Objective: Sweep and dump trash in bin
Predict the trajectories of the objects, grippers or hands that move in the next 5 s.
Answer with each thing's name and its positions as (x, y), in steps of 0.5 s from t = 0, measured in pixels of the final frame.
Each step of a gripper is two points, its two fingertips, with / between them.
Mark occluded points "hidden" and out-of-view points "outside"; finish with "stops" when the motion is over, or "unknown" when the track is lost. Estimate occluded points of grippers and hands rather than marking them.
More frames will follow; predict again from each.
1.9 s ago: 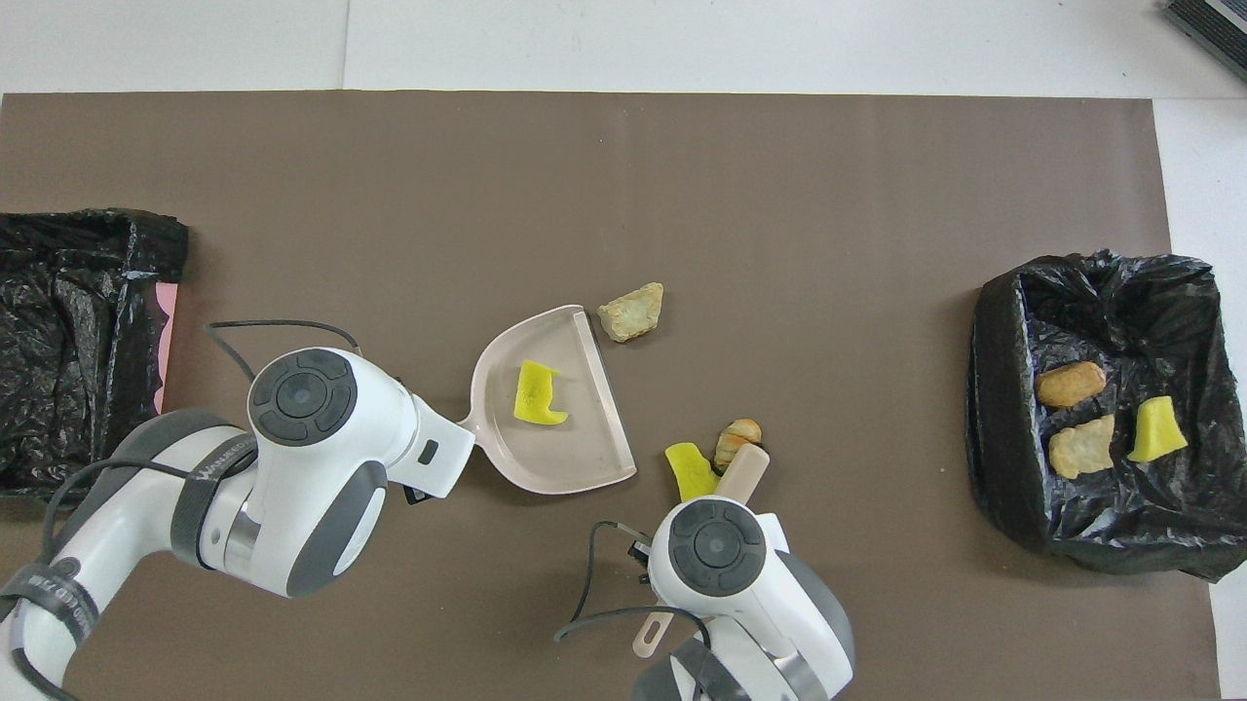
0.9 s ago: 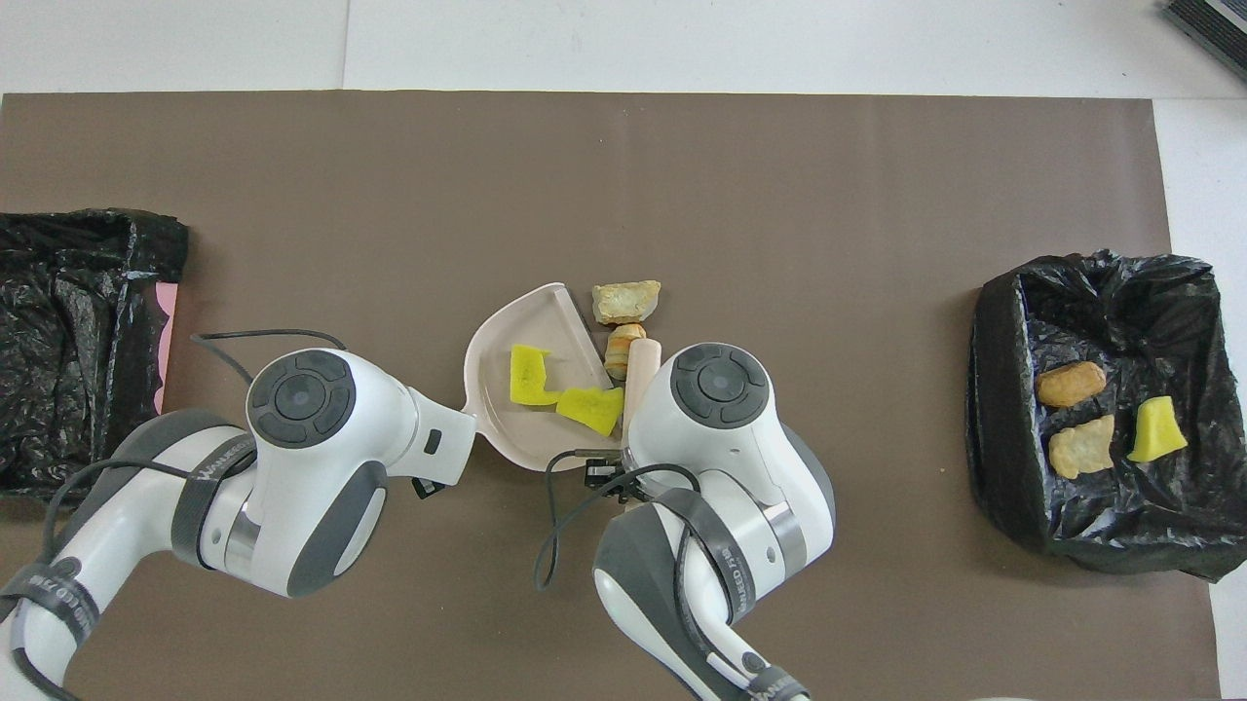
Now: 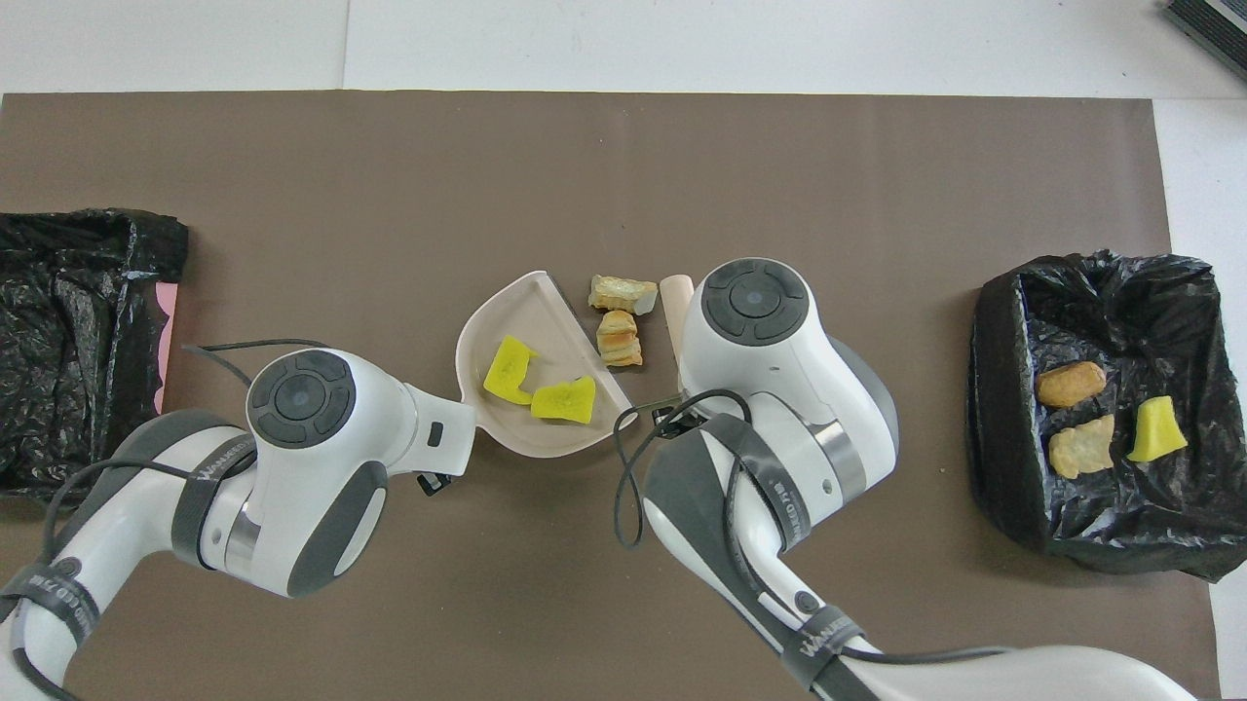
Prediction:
beige dustpan: (522, 378) (522, 376) (522, 376) (522, 376) (518, 369) (482, 325) (345, 277) (196, 278) (54, 312) (4, 347) hidden
beige hand brush: (696, 384) (736, 347) (652, 374) (620, 393) (687, 376) (722, 395) (655, 465) (587, 530) (568, 556) (565, 562) (566, 568)
yellow L-shaped sponge piece: (509, 370) (504, 367) (498, 373) (495, 380) (491, 376) (457, 337) (322, 294) (171, 297) (31, 319) hidden hidden
yellow sponge piece: (563, 401) (560, 394) (546, 407) (537, 417) (534, 412) (506, 367) (383, 316) (237, 318) (96, 352) hidden hidden
pale bread chunk: (623, 294) (619, 293) (565, 303) (528, 318) (515, 316) (476, 271) (330, 222) (182, 220) (54, 240) hidden hidden
orange striped pastry piece: (618, 339) (614, 335) (572, 356) (551, 373) (549, 368) (514, 322) (387, 265) (246, 267) (117, 300) hidden hidden
robot's left gripper: (431, 450)/(417, 430) (432, 450)/(417, 430) (432, 450)/(418, 430) (432, 450)/(417, 431) (432, 450)/(417, 431) (416, 419)/(398, 402) (281, 388)/(257, 373) (113, 397)/(87, 383) outside outside outside
robot's right gripper: (722, 426)/(702, 431) (763, 372)/(745, 379) (676, 389)/(660, 398) (649, 426)/(633, 436) (713, 406)/(696, 416) (762, 423)/(743, 430) (695, 500)/(674, 504) (603, 583)/(582, 584) (584, 603)/(564, 604) stops

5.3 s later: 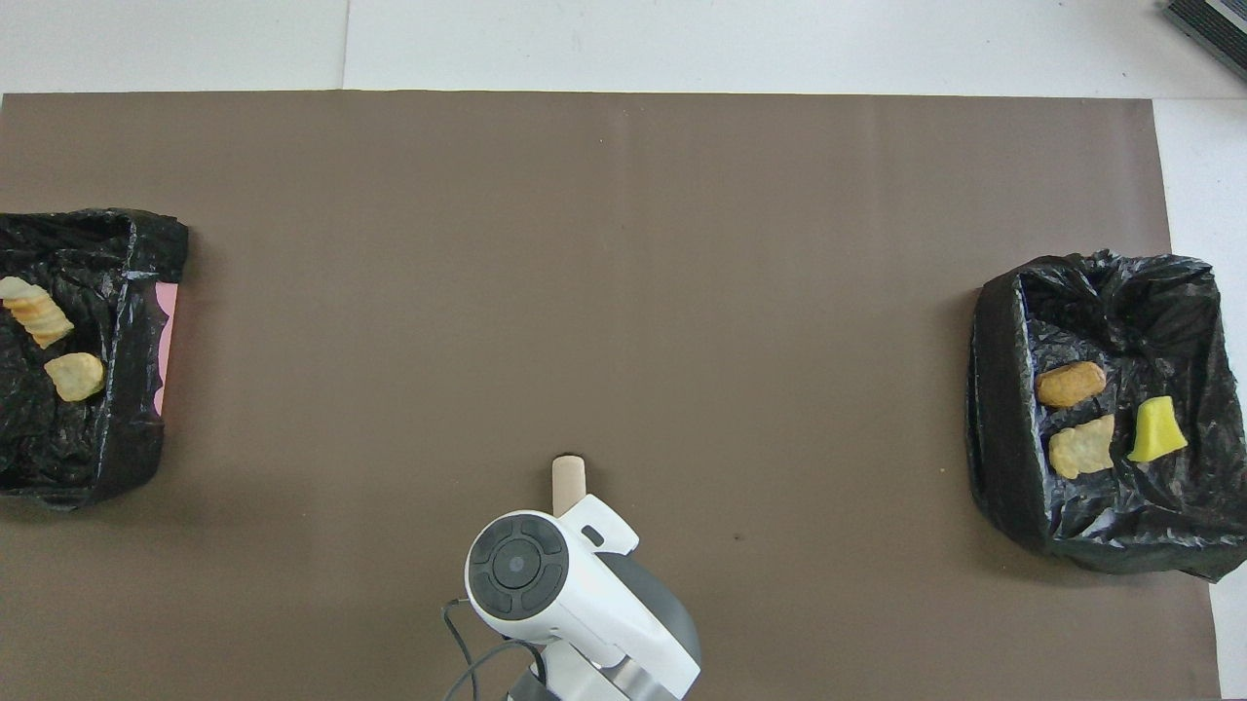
beige dustpan: hidden hidden hidden (13, 227) (118, 218) (319, 208) (478, 207) (579, 231) (639, 273) (647, 280) (647, 282)
orange striped pastry piece: (33, 310) (95, 278) (94, 276) (94, 276) hidden hidden (94, 276) stops
robot's left gripper: outside outside outside outside outside (233, 324)/(206, 307) (445, 334)/(416, 327) (596, 344)/(570, 343) (644, 370)/(621, 370) (654, 376)/(628, 376) (641, 352)/(565, 356)
robot's right gripper: (599, 601)/(547, 604) (632, 547)/(553, 550) (763, 430)/(678, 440) (918, 323)/(828, 331) (1051, 279)/(956, 286) (1091, 268)/(990, 272) (1103, 250)/(1002, 252) (1115, 251)/(1015, 250) (1144, 253)/(1044, 249) (1195, 249)/(1094, 243) (1189, 281)/(1086, 276)

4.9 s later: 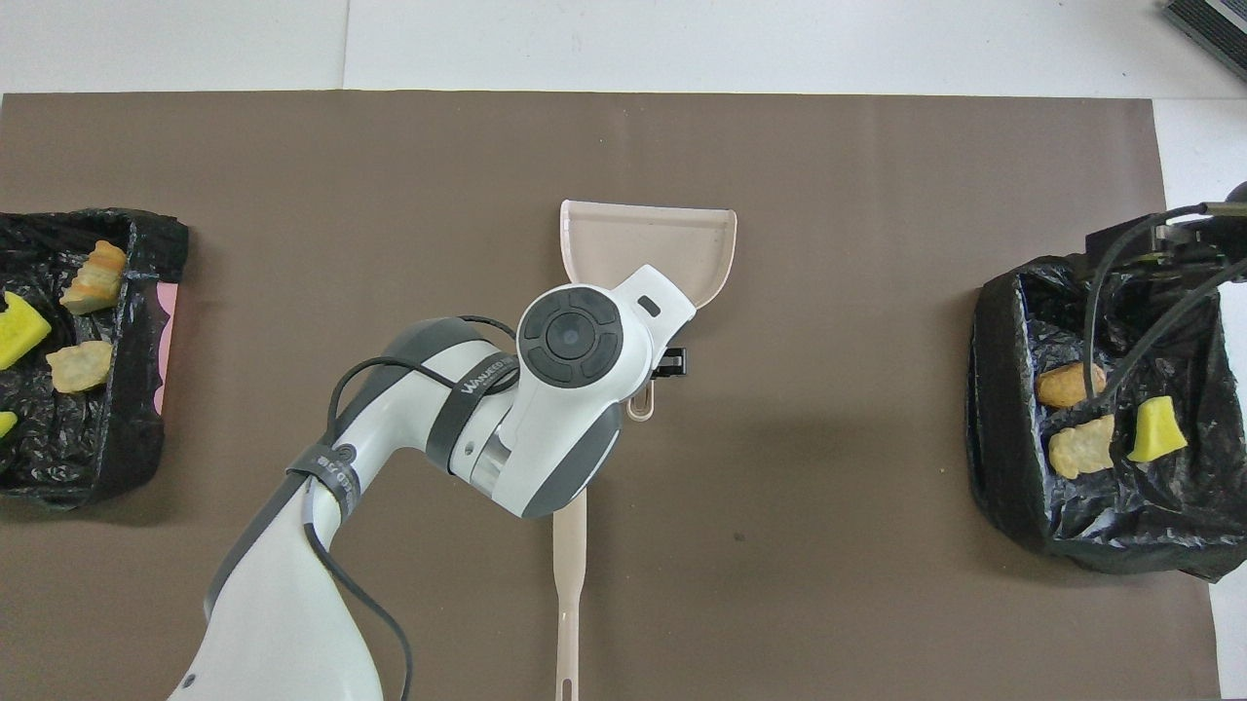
robot's left gripper: (658, 365)/(593, 366) (558, 310)/(480, 324) (410, 297)/(326, 308) (283, 312)/(196, 317) (201, 315)/(102, 315) (138, 325)/(21, 322) (120, 317)/outside (111, 330)/outside (128, 349)/(4, 344) (107, 344)/outside (105, 345)/outside
robot's right gripper: (1184, 273)/(1083, 267) (1214, 278)/(1107, 280) stops

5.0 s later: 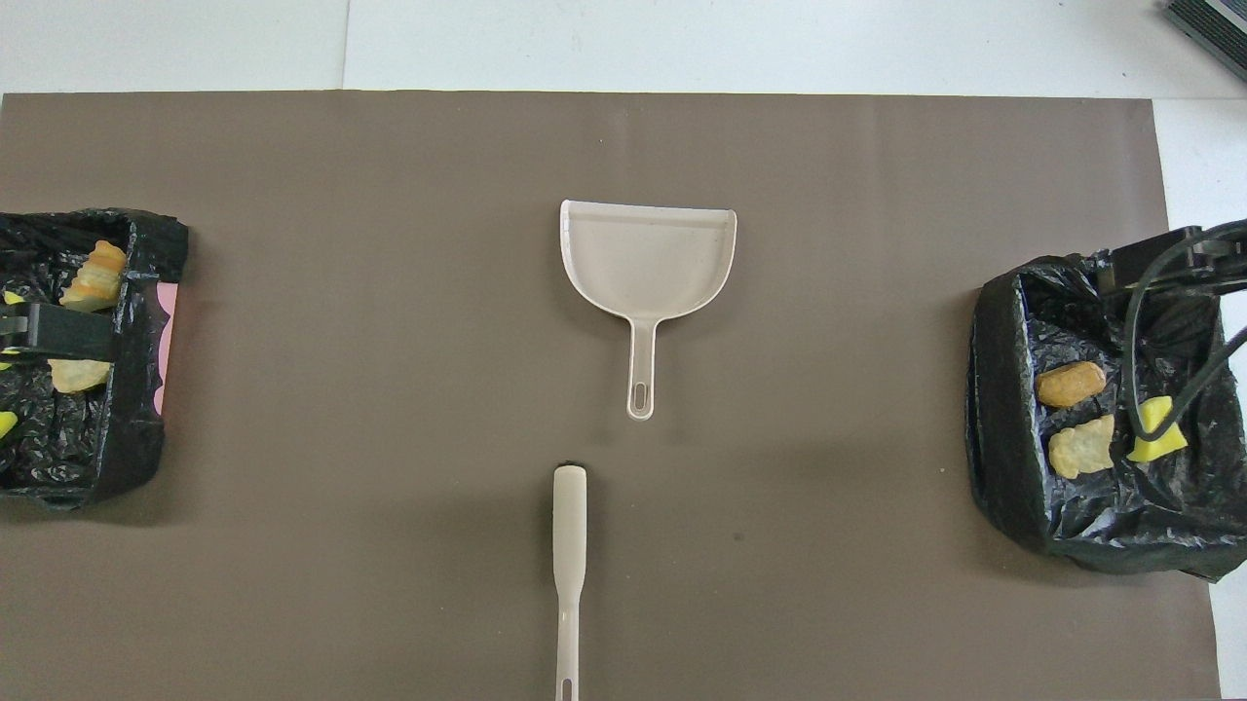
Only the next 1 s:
robot's left gripper: (105, 346)/outside (93, 338)/outside (74, 335)/outside

